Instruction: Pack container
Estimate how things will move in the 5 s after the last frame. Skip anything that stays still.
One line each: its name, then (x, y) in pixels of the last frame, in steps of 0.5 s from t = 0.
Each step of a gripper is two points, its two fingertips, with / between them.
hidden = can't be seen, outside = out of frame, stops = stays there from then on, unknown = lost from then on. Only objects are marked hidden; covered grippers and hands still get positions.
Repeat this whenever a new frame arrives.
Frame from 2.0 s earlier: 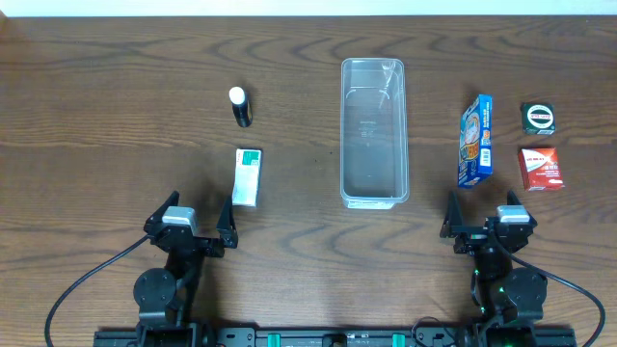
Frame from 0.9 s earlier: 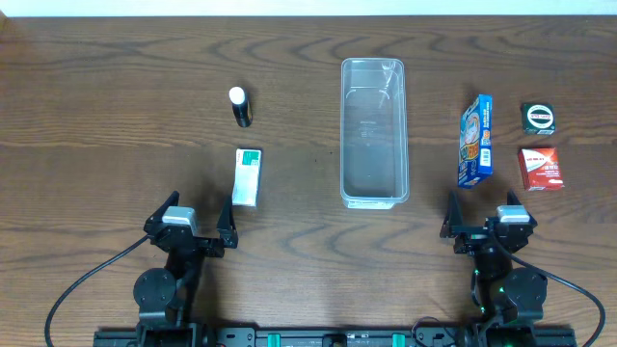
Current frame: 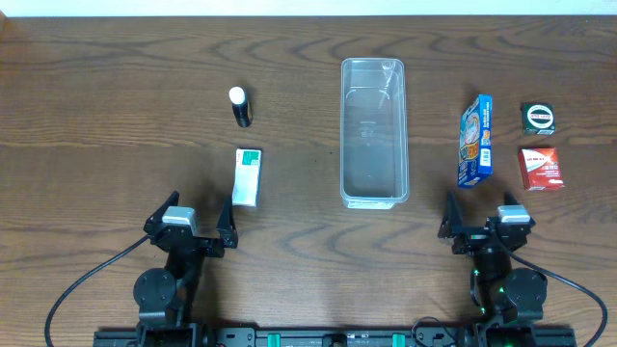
blue KoolFever box: (475, 141) (475, 141) (475, 141) (475, 141) (475, 141) (475, 141) (476, 141) (478, 135) (463, 102) (420, 74) (385, 79)
robot's right gripper: (450, 193)/(502, 192) (437, 199)/(482, 178) (488, 123)/(553, 125) (477, 98)/(533, 99) (471, 124)/(514, 125) (466, 140)/(495, 141) (475, 140)/(485, 140) (475, 140)/(484, 141) (468, 95)/(477, 95) (417, 75)/(424, 75) (386, 83)/(393, 84)

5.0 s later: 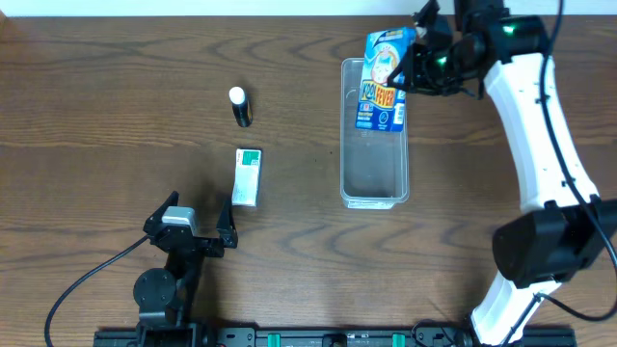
blue KoolFever box: (385, 79) (374, 93) (364, 106) (360, 112) (360, 112) (360, 113) (377, 120) (377, 119) (373, 121) stops
robot's right gripper: (386, 83)/(393, 84) (373, 94)/(380, 96) (357, 92)/(388, 98) (369, 91)/(376, 92) (346, 95)/(346, 95) (352, 111)/(352, 111) (377, 118)/(377, 118) (386, 116)/(386, 116) (390, 124)/(390, 124) (390, 108)/(393, 108) (477, 81)/(510, 81)

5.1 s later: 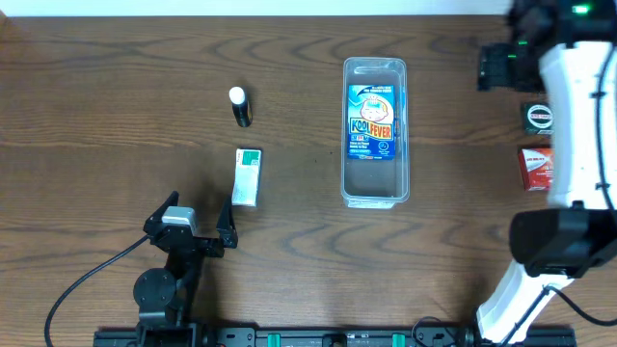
robot's right gripper: (490, 84)/(545, 86) (528, 100)/(581, 105) (523, 110)/(570, 108) (511, 120)/(555, 118) (511, 126)/(554, 125) (520, 123)/(568, 123) (518, 152)/(566, 153) (530, 169)/(579, 173) (520, 175)/(565, 176) (522, 174)/(564, 175) (517, 167)/(557, 166)

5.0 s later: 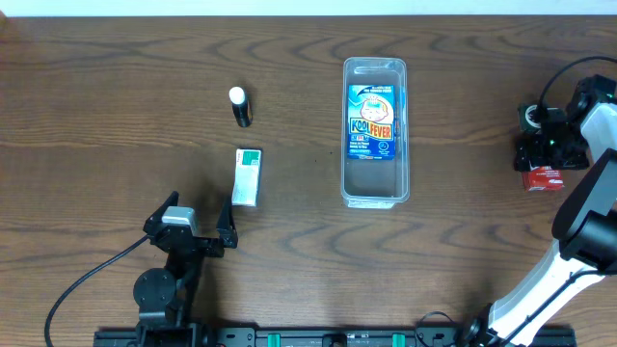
red and white box: (541, 169) (541, 169) (541, 169) (542, 156) (479, 121) (411, 83) (378, 82) (372, 92) (372, 107) stops
robot's right gripper: (517, 167)/(557, 166) (519, 170)/(556, 169) (525, 172)/(552, 170) (526, 157)/(554, 158) (478, 96)/(506, 94) (388, 81)/(415, 80) (354, 78)/(383, 79) (355, 91)/(383, 93) (355, 108)/(384, 110) (354, 106)/(387, 107) (371, 58)/(414, 58)

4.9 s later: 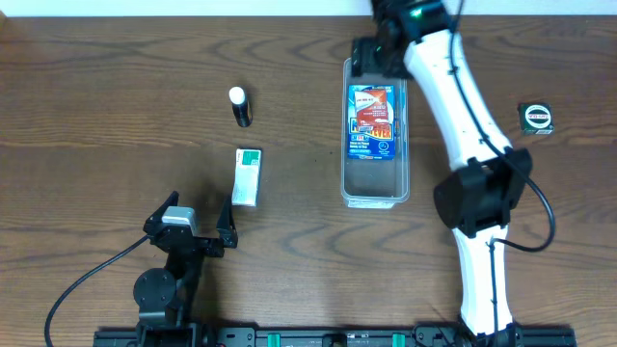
robot's right gripper: (363, 64)/(403, 66) (482, 68)/(532, 64) (524, 98)/(569, 101) (519, 118)/(565, 115) (517, 115)/(562, 112) (509, 125)/(552, 122) (522, 128)/(561, 128) (520, 123)/(558, 122) (518, 120)/(557, 119) (516, 122)/(551, 121) (521, 122)/(548, 122)

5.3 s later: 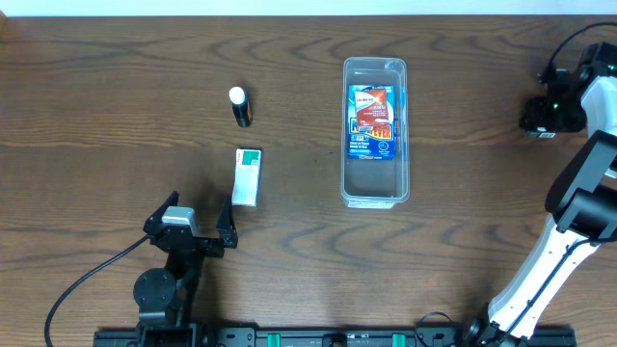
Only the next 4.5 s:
small dark green box with round logo: (539, 120) (514, 89) (427, 62) (374, 84) (374, 94) (374, 102) stops
robot's right gripper: (525, 123)/(551, 124) (491, 88)/(517, 89) (401, 65)/(429, 63) (360, 89)/(388, 88) (362, 101)/(390, 103) (359, 102)/(390, 104) (352, 93)/(387, 96) (463, 36)/(518, 49) (571, 92)/outside (572, 115)/outside

